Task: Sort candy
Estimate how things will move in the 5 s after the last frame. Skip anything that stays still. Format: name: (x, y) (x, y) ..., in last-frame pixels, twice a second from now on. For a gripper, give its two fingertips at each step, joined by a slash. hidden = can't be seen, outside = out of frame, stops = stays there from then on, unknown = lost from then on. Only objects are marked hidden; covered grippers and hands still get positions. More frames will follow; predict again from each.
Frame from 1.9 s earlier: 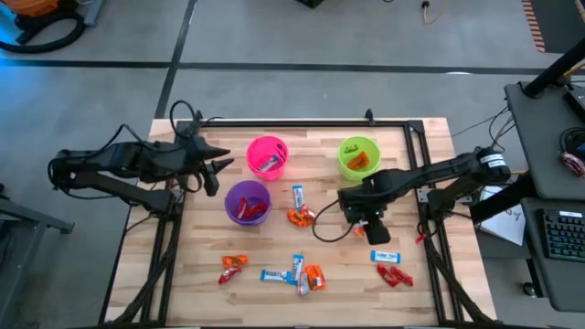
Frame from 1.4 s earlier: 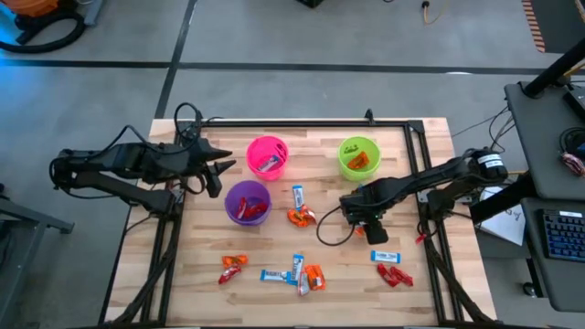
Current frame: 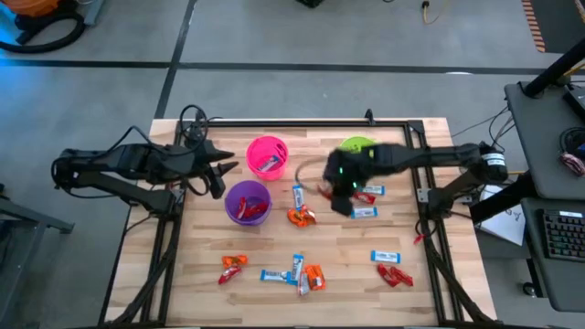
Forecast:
orange candy: (326, 193) (348, 139) (361, 147) (357, 160) (356, 163) (356, 163) hidden (356, 163) stops
blue and white candy bar: (364, 213) (364, 213) (364, 213) (364, 213) (364, 213) (364, 213) (364, 213) (364, 213) (364, 213) (363, 213) (347, 208)
robot's right gripper: (329, 196)/(330, 195) (350, 151)/(350, 150) (366, 154)/(366, 153) (363, 155)/(368, 152) (360, 157)/(366, 153) (355, 198)/(355, 190) (354, 212)/(352, 204) (362, 217)/(362, 210) (363, 216)/(363, 208) (360, 216)/(360, 212) (352, 215)/(352, 213)

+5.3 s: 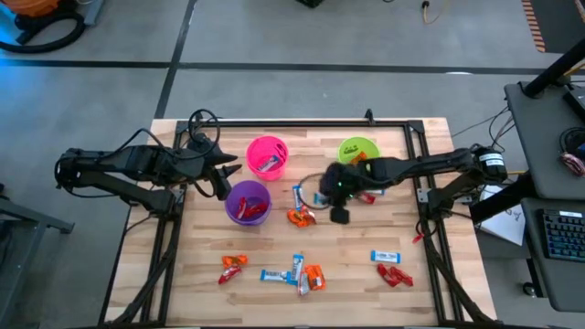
blue and white candy bar: (325, 198) (293, 159) (271, 142) (267, 142) (268, 148) (269, 156) (270, 163) stops
robot's left gripper: (238, 158)/(241, 165) (238, 158)/(241, 164) (238, 158)/(241, 164) (238, 158)/(241, 164) (238, 158)/(241, 164) (230, 201)/(232, 207) (228, 227)/(228, 234) (234, 251)/(234, 258) (228, 253)/(229, 260) (230, 259)/(230, 265) (230, 264)/(230, 264)
robot's right gripper: (322, 201)/(322, 198) (286, 153)/(286, 150) (269, 138)/(270, 136) (266, 139)/(267, 136) (267, 142)/(271, 134) (282, 139)/(286, 131) (310, 145)/(314, 137) (313, 157)/(317, 148) (310, 162)/(314, 153) stops

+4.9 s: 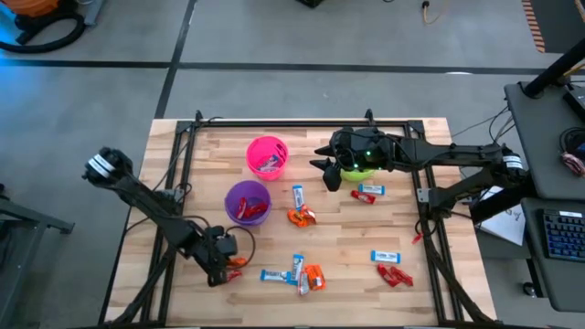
orange candy: (235, 262) (229, 259) (228, 221) (239, 194) (253, 169) (255, 165) (259, 162) hidden hidden (348, 155) (348, 156)
robot's left gripper: (230, 263)/(230, 264) (224, 259)/(224, 259) (221, 230)/(221, 230) (230, 168)/(230, 168) (248, 167)/(248, 167) (249, 167)/(249, 167) (248, 164)/(250, 168) (238, 165)/(244, 175) stops
robot's right gripper: (310, 162)/(314, 153) (309, 162)/(313, 153) (300, 163)/(302, 152) (277, 172)/(278, 160) (263, 165)/(265, 153) (262, 164)/(262, 159) (263, 163)/(263, 163) (308, 135)/(308, 135) (356, 141)/(356, 141) (353, 145)/(357, 142) (348, 158)/(356, 154)

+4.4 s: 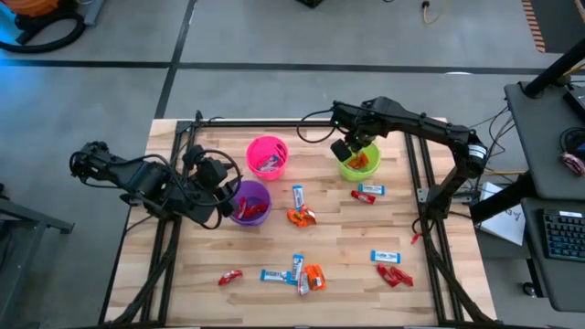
blue and white candy bar: (386, 257) (386, 257) (386, 257) (386, 257) (386, 257) (386, 257) (386, 258) (369, 243) (326, 203) (287, 147) (269, 133)
robot's left gripper: (235, 165)/(242, 174) (236, 167)/(242, 176) (238, 181)/(242, 191) (240, 190)/(242, 197) (246, 195)/(246, 200) (248, 195)/(249, 200) (248, 192)/(249, 197) (248, 191)/(249, 195) (248, 188)/(249, 193) (249, 187)/(251, 192) (246, 205)/(247, 209)
robot's right gripper: (354, 144)/(356, 143) (351, 151)/(358, 146) (352, 201)/(357, 195) (374, 246)/(376, 237) (381, 268)/(380, 258) (384, 262)/(385, 254) (383, 259)/(384, 255) (378, 254)/(378, 253) (324, 199)/(325, 198) (288, 143)/(288, 142) (270, 130)/(271, 128)

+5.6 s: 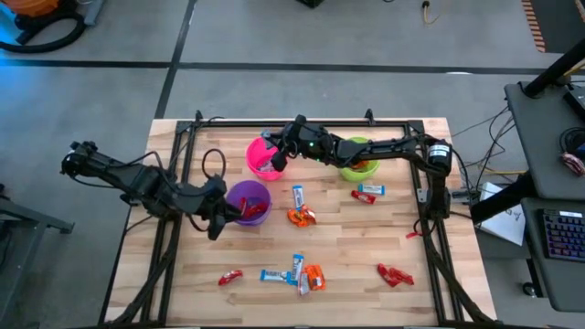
blue and white candy bar: (267, 140) (268, 147) (269, 155) (270, 163) stops
red candy bar: (230, 277) (230, 277) (230, 277) (230, 277) (231, 277) (231, 278) (229, 269) (232, 216) (245, 195) (249, 200) (251, 203)
robot's left gripper: (241, 213)/(242, 217) (236, 220)/(238, 225) (224, 250)/(226, 262) (221, 272)/(223, 283) (224, 272)/(227, 283) (226, 277)/(226, 280) (222, 278)/(222, 280) (229, 214)/(230, 216) (243, 198)/(244, 200) stops
robot's right gripper: (268, 135)/(269, 134) (267, 139)/(271, 133) (270, 146)/(275, 137) (282, 145)/(287, 135) (283, 153)/(288, 142) (283, 155)/(288, 144) (283, 154)/(288, 144) (283, 153)/(289, 143) (292, 145)/(297, 135) (297, 147)/(302, 137) (304, 154)/(310, 145)

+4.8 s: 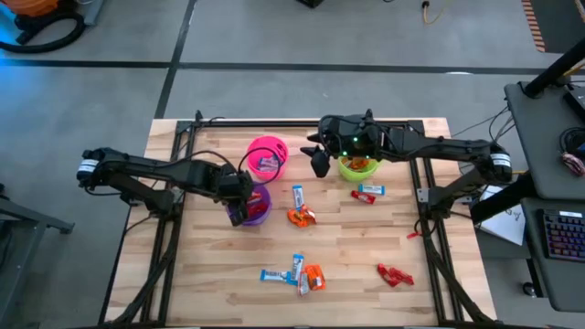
orange candy: (307, 216) (307, 216) (307, 216) (307, 216) (305, 216) (310, 200) (342, 152) (355, 148) (359, 159) hidden hidden
robot's left gripper: (244, 198)/(245, 201) (244, 195)/(247, 202) (256, 191)/(257, 199) (247, 181)/(248, 189) (250, 184)/(252, 192) (251, 184)/(253, 192) (251, 184)/(253, 192) (251, 184)/(253, 192) (244, 197)/(246, 205) (255, 237)/(254, 247) (261, 276)/(259, 284)
robot's right gripper: (302, 149)/(307, 139) (310, 173)/(315, 165) (314, 211)/(319, 203) (311, 221)/(316, 213) (311, 216)/(312, 216) (311, 202)/(311, 202) (355, 154)/(355, 154) (360, 149)/(361, 148) (356, 153)/(361, 150) (346, 176)/(350, 173) (346, 191)/(351, 187)

